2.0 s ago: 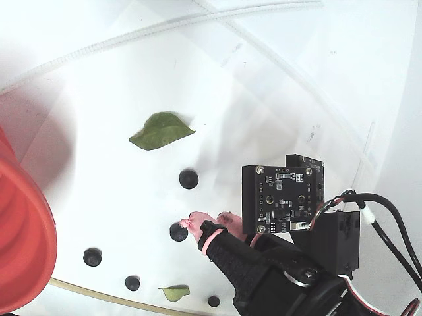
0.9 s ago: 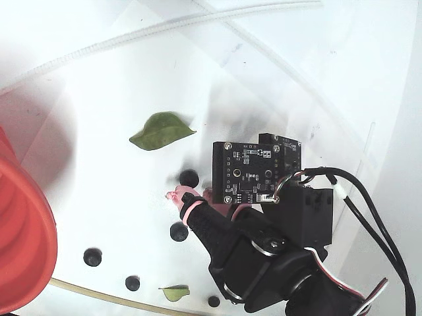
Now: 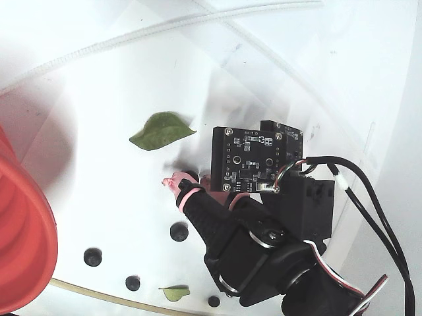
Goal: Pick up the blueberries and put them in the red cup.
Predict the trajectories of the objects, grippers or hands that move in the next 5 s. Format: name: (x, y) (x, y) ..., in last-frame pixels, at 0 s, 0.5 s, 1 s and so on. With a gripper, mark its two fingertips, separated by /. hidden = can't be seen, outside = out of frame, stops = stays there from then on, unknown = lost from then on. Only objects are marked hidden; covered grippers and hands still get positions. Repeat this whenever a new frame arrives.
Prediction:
dark blueberry: (189, 179) (189, 179) (186, 179) (186, 180) (186, 181) (188, 185) (190, 190) (175, 207) (161, 223) (144, 244) (105, 283)
black gripper with pink fingertips: (169, 181)/(204, 181) (164, 182)/(197, 181) (160, 182)/(193, 182) (163, 181)/(191, 182) (165, 182)/(190, 183) (167, 186)/(194, 186) (169, 190)/(199, 188) (153, 207)/(185, 204) (137, 225)/(171, 219) (118, 247)/(156, 239) (77, 289)/(119, 275)

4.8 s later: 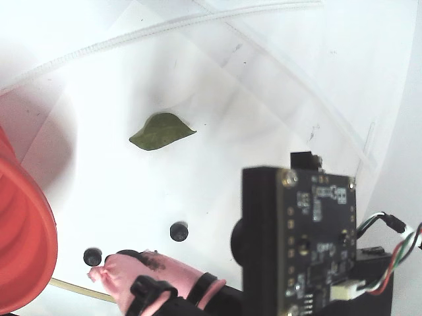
dark blueberry: (129, 266) (73, 301) (31, 305) hidden (0, 176) stops
black gripper with pink fingertips: (101, 272)/(143, 259) (45, 307)/(87, 292) (7, 309)/(47, 298) outside (1, 275)/(47, 273) (51, 266)/(95, 264) (112, 257)/(152, 253) (165, 256)/(200, 250) (203, 262)/(233, 255) (234, 269)/(261, 263) (252, 278)/(277, 273)

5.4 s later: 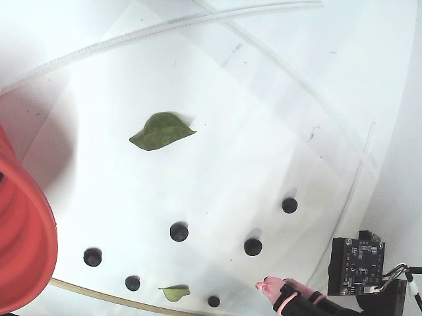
black gripper with pink fingertips: (262, 285)/(286, 282) (273, 280)/(293, 281) (283, 275)/(301, 279) (285, 259)/(302, 266) (285, 239)/(300, 249) (285, 220)/(299, 232) (282, 209)/(295, 224) (280, 201)/(293, 219) (280, 196)/(292, 216) (281, 194)/(291, 214) (272, 200)/(282, 219)

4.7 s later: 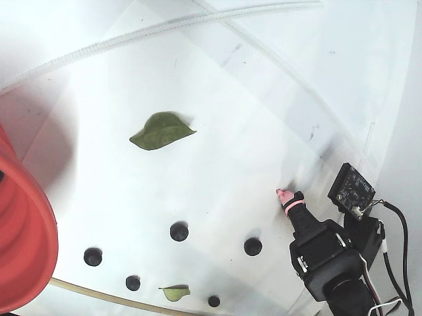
dark blueberry: hidden hidden (277, 216) (270, 216) (264, 220) (243, 227) (213, 244) hidden hidden hidden hidden
black gripper with pink fingertips: (281, 194)/(290, 213) (270, 203)/(280, 222) (270, 203)/(281, 226) (263, 201)/(273, 225) (257, 204)/(267, 230) (234, 211)/(247, 240) (202, 229)/(219, 258) (161, 250)/(185, 274) (110, 266)/(143, 282) (54, 272)/(91, 284) (15, 279)/(55, 285)

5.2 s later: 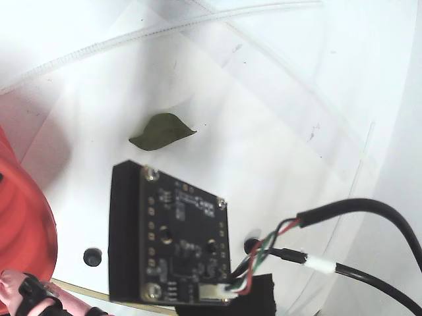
black gripper with pink fingertips: (2, 282)/(42, 286) (0, 296)/(31, 299) (11, 302)/(44, 305) (69, 293)/(100, 297) (125, 282)/(154, 289) (173, 271)/(196, 279) (200, 275)/(221, 282) (228, 278)/(247, 284) (223, 285)/(242, 288) (202, 282)/(221, 282) (181, 276)/(201, 275)

